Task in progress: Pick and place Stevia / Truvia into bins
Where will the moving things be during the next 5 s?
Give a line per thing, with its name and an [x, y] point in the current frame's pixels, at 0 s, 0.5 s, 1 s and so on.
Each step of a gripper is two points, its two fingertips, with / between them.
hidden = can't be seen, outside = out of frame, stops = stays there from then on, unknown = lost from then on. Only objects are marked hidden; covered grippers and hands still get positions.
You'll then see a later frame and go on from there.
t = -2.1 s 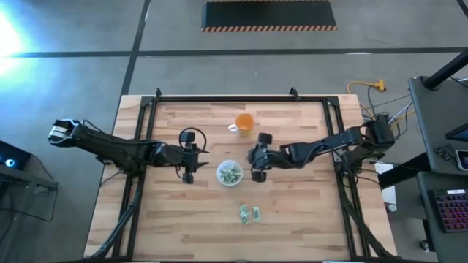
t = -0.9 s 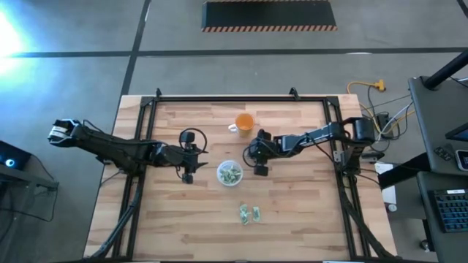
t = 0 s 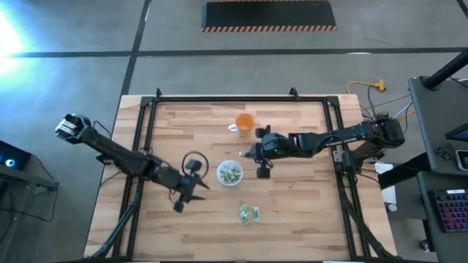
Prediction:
green sweetener packet: [243, 154] [231, 169] stops
robot's left gripper: [210, 188]/[206, 197] [224, 204]/[220, 213] [229, 208]/[225, 216] [241, 213]/[238, 221] [246, 205]/[243, 213] [247, 209]/[243, 216] [247, 212]/[243, 219] [251, 210]/[247, 217] [250, 208]/[248, 213] stops
robot's right gripper: [246, 156]/[246, 156] [234, 169]/[234, 169] [235, 175]/[234, 169] [256, 161]/[257, 155] [269, 162]/[269, 157] [273, 164]/[273, 159] [275, 164]/[276, 159] stops

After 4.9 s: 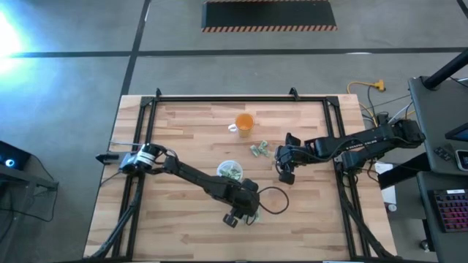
green sweetener packet: [266, 153] [266, 153] [266, 153] [266, 153] [266, 153] [266, 153] hidden hidden hidden [259, 148] [251, 149]
robot's left gripper: [251, 206]/[247, 212] [251, 206]/[247, 213] [253, 203]/[253, 204] [243, 174]/[243, 174] [230, 168]/[230, 168] [234, 170]/[232, 178] [238, 198]/[234, 207] [239, 205]/[235, 214] [239, 211]/[234, 219] [245, 216]/[240, 224] [247, 215]/[242, 222]
robot's right gripper: [277, 165]/[278, 161] [277, 165]/[277, 161] [277, 165]/[278, 161] [277, 165]/[278, 162] [269, 173]/[269, 170] [265, 170]/[265, 165] [266, 157]/[267, 152] [264, 159]/[265, 154] [266, 152]/[266, 152] [266, 150]/[266, 150] [251, 156]/[251, 156]

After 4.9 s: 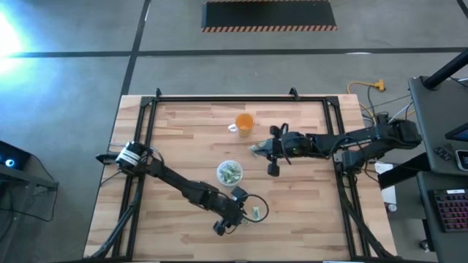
green sweetener packet: [253, 148] [245, 156] [237, 164] [231, 170] stops
green sweetener packet: [244, 220] [244, 220] [244, 220] [244, 221] hidden hidden hidden [230, 172] stops
robot's left gripper: [247, 215]/[243, 222] [244, 216]/[240, 223] [244, 218]/[240, 225] [245, 216]/[240, 224] [243, 218]/[240, 222] [242, 220]/[242, 220] [236, 195]/[236, 195] [221, 165]/[221, 165] [223, 168]/[222, 173] [213, 160]/[212, 170] [204, 154]/[205, 164]
robot's right gripper: [255, 152]/[255, 152] [239, 165]/[239, 165] [235, 171]/[235, 170] [242, 167]/[242, 160] [257, 161]/[257, 155] [270, 163]/[271, 160] [268, 178]/[268, 174] [264, 192]/[263, 188] [261, 189]/[260, 183] [257, 210]/[255, 205] [257, 212]/[255, 208]

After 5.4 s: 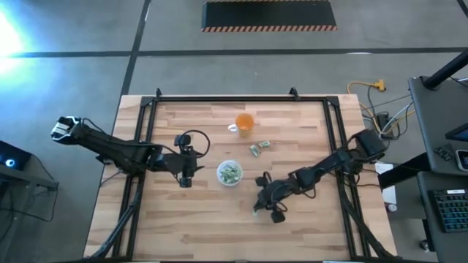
green sweetener packet: [255, 210] [243, 177] [231, 167] [230, 168] stops
green sweetener packet: [264, 144] [264, 144] [264, 144] [264, 144] hidden hidden hidden [261, 145] [249, 151] [233, 168] [228, 174]
robot's right gripper: [254, 209]/[254, 208] [241, 170]/[241, 170] [231, 164]/[231, 164] [230, 168]/[230, 162] [251, 152]/[252, 146] [260, 149]/[261, 145] [264, 149]/[265, 145] [265, 151]/[265, 151] [252, 152]/[252, 152] [233, 170]/[233, 170] [230, 179]/[230, 179]

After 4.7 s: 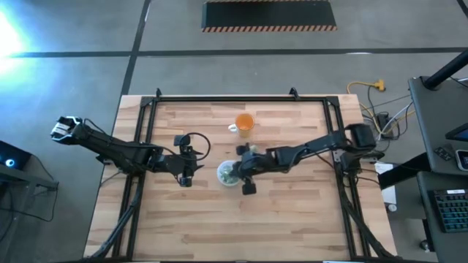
green sweetener packet: [254, 150] [254, 150] hidden hidden hidden hidden hidden [254, 151] [247, 154] [233, 166] [229, 172]
robot's right gripper: [231, 173]/[231, 173] [230, 178]/[230, 178] [230, 179]/[229, 173] [245, 160]/[246, 154] [256, 153]/[258, 148] [256, 154]/[260, 147] [257, 155]/[260, 150] [258, 153]/[258, 153] [255, 157]/[255, 157] [239, 167]/[239, 167] [234, 172]/[234, 172]

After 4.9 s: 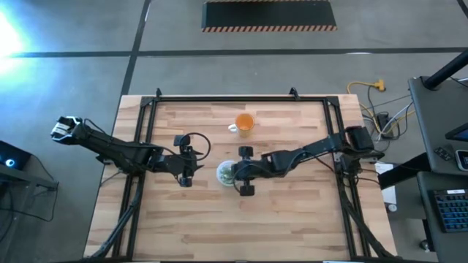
robot's left gripper: [203, 154]/[203, 163] [203, 154]/[203, 163] [203, 154]/[203, 163] [210, 152]/[211, 162] [196, 139]/[199, 149] [177, 136]/[180, 146] [178, 136]/[180, 146] [181, 138]/[182, 147] [182, 141]/[183, 150] [185, 149]/[185, 159] [186, 149]/[186, 159]
robot's right gripper: [234, 172]/[234, 172] [233, 172]/[233, 172] [235, 175]/[235, 169] [241, 174]/[240, 167] [260, 155]/[260, 148] [281, 147]/[282, 141] [288, 147]/[288, 141] [290, 150]/[290, 146] [295, 150]/[295, 146] stops

